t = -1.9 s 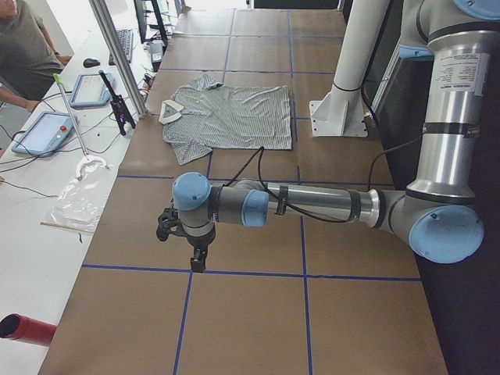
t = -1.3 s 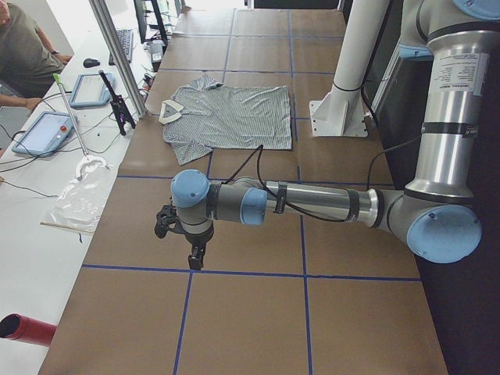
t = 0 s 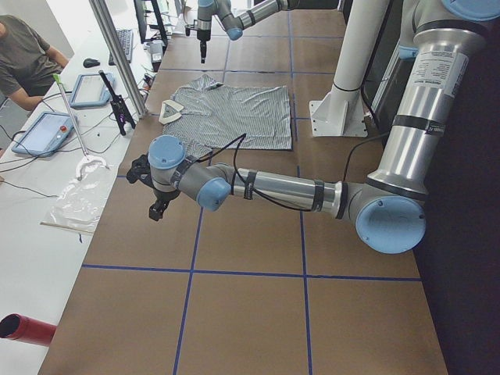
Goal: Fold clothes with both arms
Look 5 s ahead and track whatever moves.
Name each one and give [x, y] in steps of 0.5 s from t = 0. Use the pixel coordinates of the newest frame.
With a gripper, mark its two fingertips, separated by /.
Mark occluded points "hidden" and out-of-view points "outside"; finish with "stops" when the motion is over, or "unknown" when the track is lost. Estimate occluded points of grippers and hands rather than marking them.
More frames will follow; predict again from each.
robot's left gripper: [160, 216]/[176, 194] [159, 212]/[174, 190] [159, 212]/[174, 190] [157, 210]/[172, 188] [154, 207]/[169, 185] [153, 207]/[168, 185] [152, 204]/[166, 182] [161, 173]/[170, 153] [180, 155]/[181, 139] [183, 164]/[185, 149] [184, 166]/[185, 154]
robot's right gripper: [203, 64]/[203, 57] [203, 79]/[203, 72] [204, 80]/[204, 73] [203, 79]/[203, 77] [201, 77]/[201, 77] [198, 90]/[198, 90] [194, 96]/[194, 92] [193, 84]/[193, 76] [204, 66]/[205, 60] stops

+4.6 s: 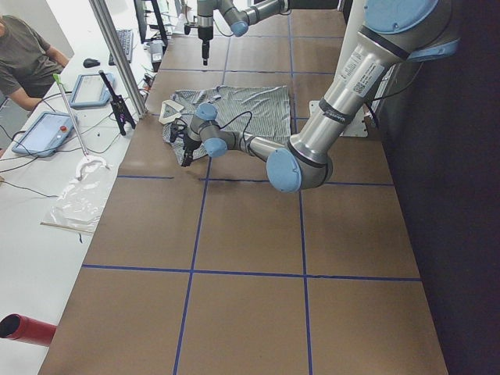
robot's left gripper: [184, 166]/[185, 151] [184, 166]/[185, 155] [183, 157]/[183, 153] [180, 135]/[180, 135] [185, 119]/[185, 118] [194, 120]/[193, 113] [189, 121]/[188, 107] [182, 129]/[181, 114] [186, 131]/[186, 117] [194, 131]/[193, 117] [209, 125]/[208, 111]

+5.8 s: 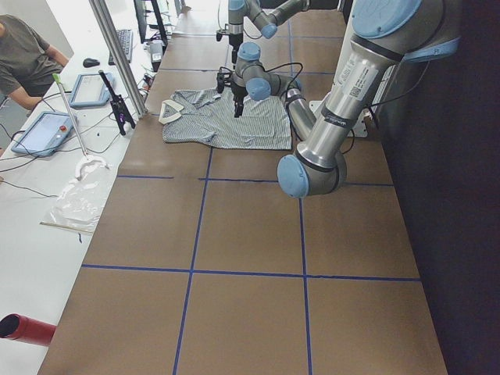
robot's left gripper: [236, 117]/[235, 102] [240, 116]/[240, 101] [241, 114]/[241, 98] [241, 114]/[241, 98] [241, 114]/[241, 98] [241, 115]/[241, 99] [260, 131]/[257, 116] [289, 145]/[282, 133] [290, 152]/[284, 141] [290, 154]/[284, 145] [288, 149]/[287, 146]
robot's right gripper: [235, 70]/[238, 64] [269, 82]/[271, 74] [281, 91]/[283, 82] [284, 94]/[285, 85] [285, 92]/[285, 89] [284, 89]/[284, 89] [283, 85]/[283, 85] stops

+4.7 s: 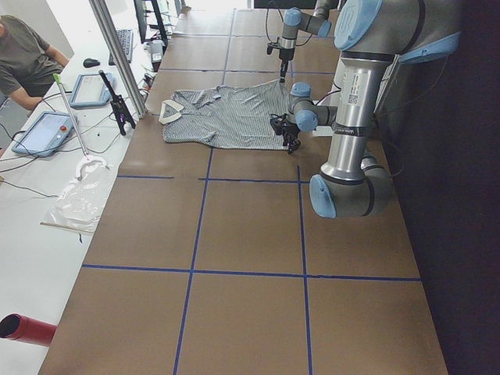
striped polo shirt: [227, 116] [228, 115] [237, 113] [245, 112] [238, 114] [232, 116] [227, 117] [225, 117] stops
robot's left gripper: [290, 153]/[285, 145] [288, 146]/[287, 146] [289, 130]/[289, 130] [314, 115]/[313, 115] [299, 108]/[299, 108] [251, 118]/[251, 118] [220, 135]/[220, 135] [207, 142]/[207, 141] [205, 140]/[205, 139] [203, 138]/[203, 136] [201, 136]/[199, 120]
robot's right gripper: [282, 83]/[282, 83] [281, 83]/[281, 82] [285, 75]/[285, 75] [299, 67]/[299, 67] [279, 64]/[279, 64] [239, 68]/[239, 67] [210, 78]/[210, 78] [200, 82]/[200, 82] [199, 82]/[199, 82] [201, 85]/[200, 82] [214, 84]/[213, 77]

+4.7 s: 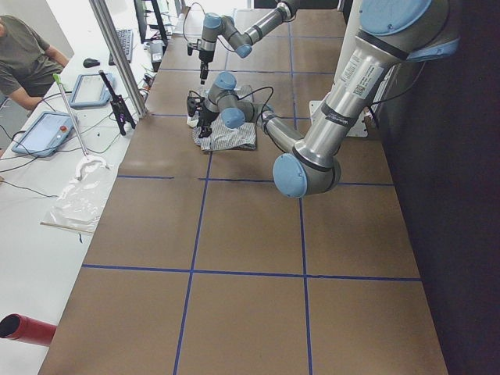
striped polo shirt: [223, 118] [223, 118] [223, 118] [224, 118] [226, 115] [231, 113] [249, 107] [267, 100] stops
robot's left gripper: [201, 137]/[199, 127] [202, 132]/[199, 116] [202, 129]/[200, 113] [202, 130]/[200, 113] [202, 129]/[200, 113] [202, 127]/[201, 110] [203, 125]/[201, 108] [206, 123]/[205, 106] [250, 123]/[243, 108] [271, 130]/[261, 118] [268, 135]/[259, 124]
robot's right gripper: [203, 85]/[202, 80] [228, 85]/[227, 79] [242, 88]/[241, 82] [248, 92]/[246, 87] [247, 89]/[247, 89] [260, 82]/[259, 82] [296, 78]/[296, 78] [312, 80]/[310, 79] [287, 69]/[285, 68] [271, 65]/[270, 65] [270, 65]/[269, 65]

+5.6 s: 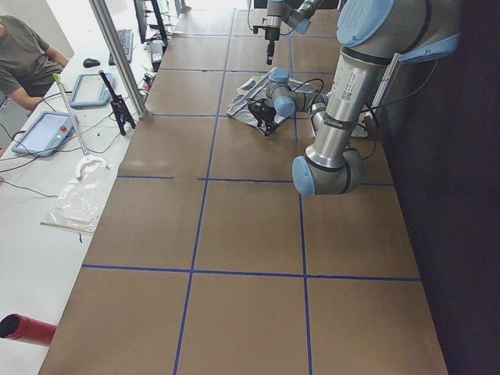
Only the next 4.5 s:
striped polo shirt: [270, 100] [269, 100] [260, 104] [251, 108] [244, 112] [236, 116] [230, 119] stops
robot's left gripper: [266, 135]/[259, 127] [263, 133]/[262, 132] [252, 130]/[252, 130] [219, 131]/[219, 130] [189, 126]/[189, 125] [179, 120]/[179, 120] [177, 122]/[176, 109] [195, 124]/[194, 108] [206, 124]/[205, 108] [207, 125]/[206, 109]
robot's right gripper: [269, 66]/[268, 65] [269, 66]/[268, 66] [268, 66]/[268, 66] [268, 66]/[268, 65] [268, 66]/[267, 65] [268, 66]/[267, 66] [264, 70]/[264, 68] [259, 86]/[259, 78] [270, 106]/[269, 94] [274, 110]/[273, 96]

